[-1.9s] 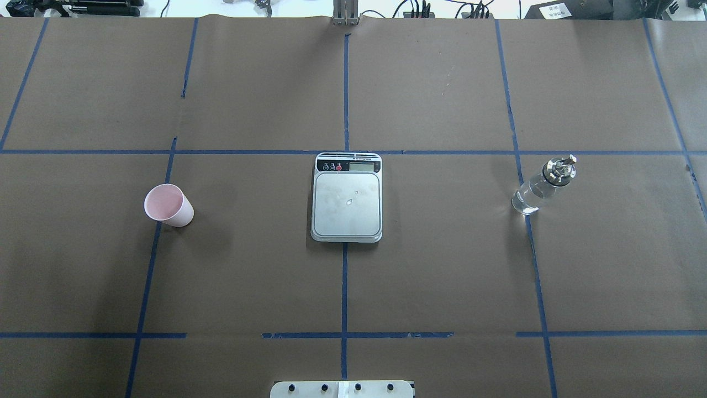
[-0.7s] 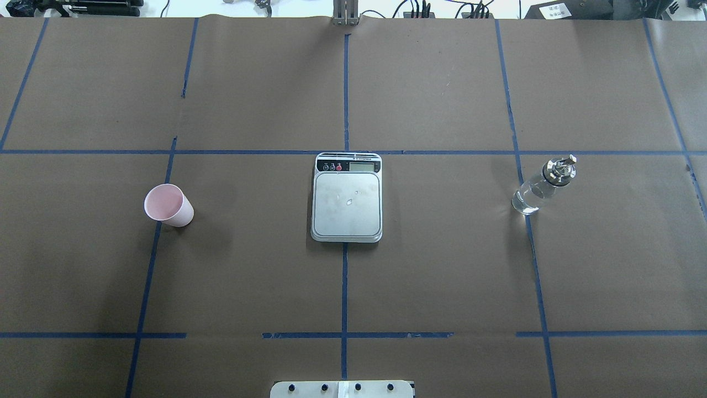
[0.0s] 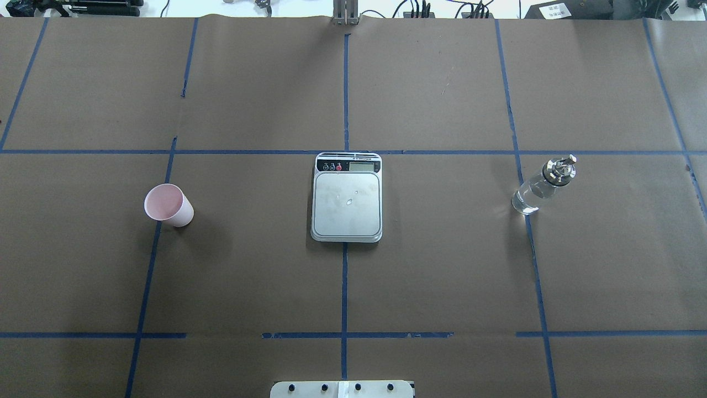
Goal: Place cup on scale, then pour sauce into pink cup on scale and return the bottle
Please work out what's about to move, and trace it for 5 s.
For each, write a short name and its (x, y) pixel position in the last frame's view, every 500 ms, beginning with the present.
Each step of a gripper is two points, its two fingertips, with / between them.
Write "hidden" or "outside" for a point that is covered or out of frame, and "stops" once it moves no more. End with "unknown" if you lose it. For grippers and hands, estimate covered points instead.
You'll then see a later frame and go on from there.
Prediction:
pink cup: (169, 206) (169, 206) (169, 206) (169, 206) (169, 206) (169, 206) (169, 206) (169, 206) (170, 204) (176, 198) (245, 161)
robot's left gripper: outside (34, 143)/(77, 148) (94, 177)/(137, 174) (113, 187)/(155, 184) (121, 193)/(163, 190) (122, 196)/(163, 194) (128, 203)/(167, 201) (141, 204)/(160, 203) (151, 202)/(152, 202) (157, 195)/(158, 195) (221, 164)/(223, 164)

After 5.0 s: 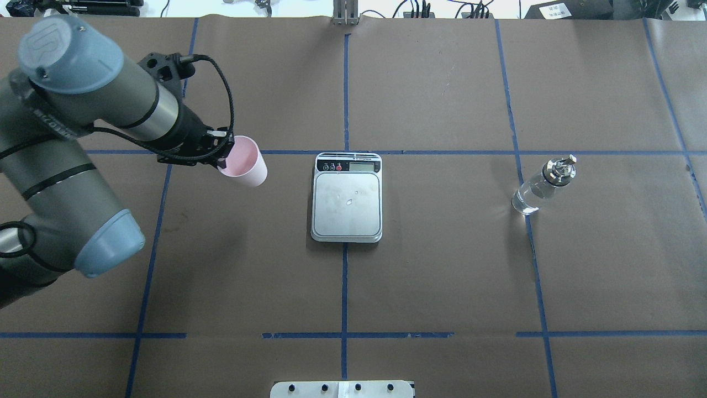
pink cup: (243, 161) (314, 159) (336, 178) (345, 190) (342, 192) stops
robot's left gripper: (219, 165)/(220, 165) (293, 161)/(294, 160) (321, 189)/(322, 189) (324, 193)/(325, 193) (321, 194)/(324, 193) (308, 199)/(338, 187) (285, 201)/(330, 187) (231, 202)/(280, 194) (216, 201)/(265, 194) (160, 178)/(210, 181) (110, 162)/(161, 172)
robot's right gripper: outside outside outside outside outside outside outside outside (657, 156)/(705, 149) (589, 171)/(639, 171) (550, 189)/(595, 190)

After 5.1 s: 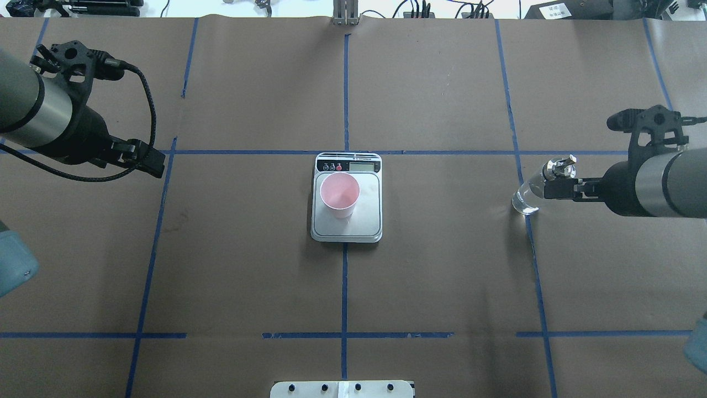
robot's right gripper: (545, 195)/(592, 196) (531, 211)/(581, 209) (531, 207)/(578, 204) (534, 214)/(579, 209) (535, 214)/(579, 210) (541, 207)/(586, 203) (540, 203)/(585, 200) (515, 206)/(558, 203) (516, 205)/(560, 203) (520, 201)/(563, 199) (523, 196)/(567, 194)

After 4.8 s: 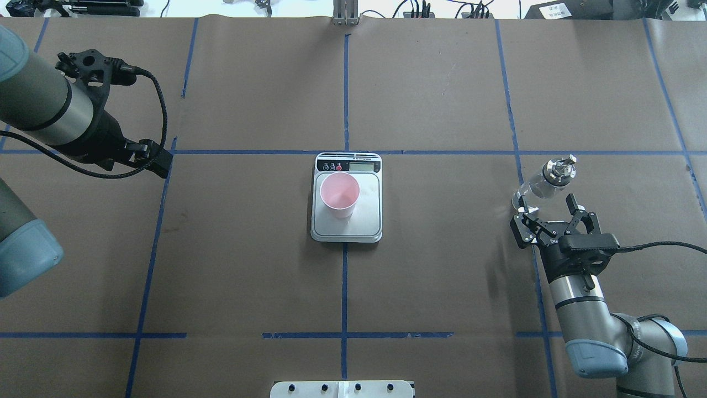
robot's right gripper: (522, 197)/(566, 195) (526, 192)/(570, 191) (525, 187)/(569, 186) (524, 184)/(567, 183) (519, 184)/(563, 183) (519, 183)/(562, 182) (522, 180)/(565, 180) (519, 180)/(562, 179) (519, 178)/(558, 178) (522, 175)/(552, 175) (518, 170)/(548, 169)

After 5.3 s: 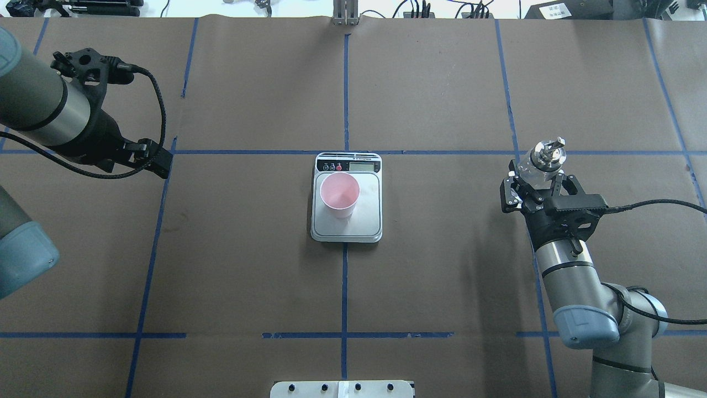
clear glass bottle with metal spout: (536, 169) (528, 161) (512, 150) (503, 144) (479, 147) (447, 154) (437, 151) (438, 153) (441, 161) (440, 164) (440, 168)
robot's left gripper: (114, 166)/(165, 173) (114, 166)/(165, 172) (112, 164)/(163, 171) (99, 152)/(151, 161) (44, 124)/(97, 139) (17, 115)/(71, 133) (13, 115)/(66, 133) stops
robot's right gripper: (513, 163)/(545, 161) (498, 155)/(533, 148) (485, 143)/(520, 129) (486, 141)/(520, 125) (460, 143)/(492, 129) (437, 148)/(466, 134) (420, 146)/(447, 132) (426, 148)/(450, 134) (430, 154)/(449, 142) (430, 157)/(446, 145) (432, 162)/(445, 152)

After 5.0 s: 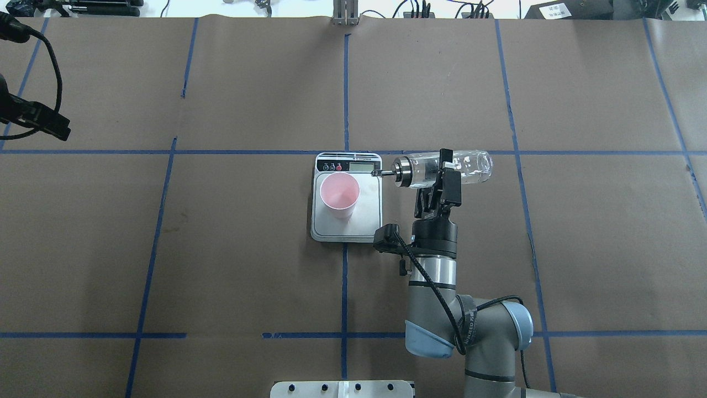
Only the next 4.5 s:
clear glass bottle with metal spout: (440, 168) (438, 169) (436, 168) (433, 166) (432, 166) (428, 164) (425, 164) (416, 164) (410, 156) (428, 139)
robot's left gripper: (11, 118)/(64, 134) (10, 118)/(63, 134) (5, 113)/(57, 129) outside/(51, 126) outside/(51, 126) outside/(49, 125) outside/(47, 123) outside/(45, 121) outside/(42, 118) outside/(42, 113)
robot's right gripper: (432, 162)/(445, 151) (431, 161)/(440, 151) (429, 159)/(436, 150) (427, 157)/(432, 148) (426, 156)/(431, 147) (422, 154)/(429, 145) (415, 155)/(427, 146) (403, 160)/(423, 149) (397, 151)/(424, 138) (411, 133)/(443, 121)

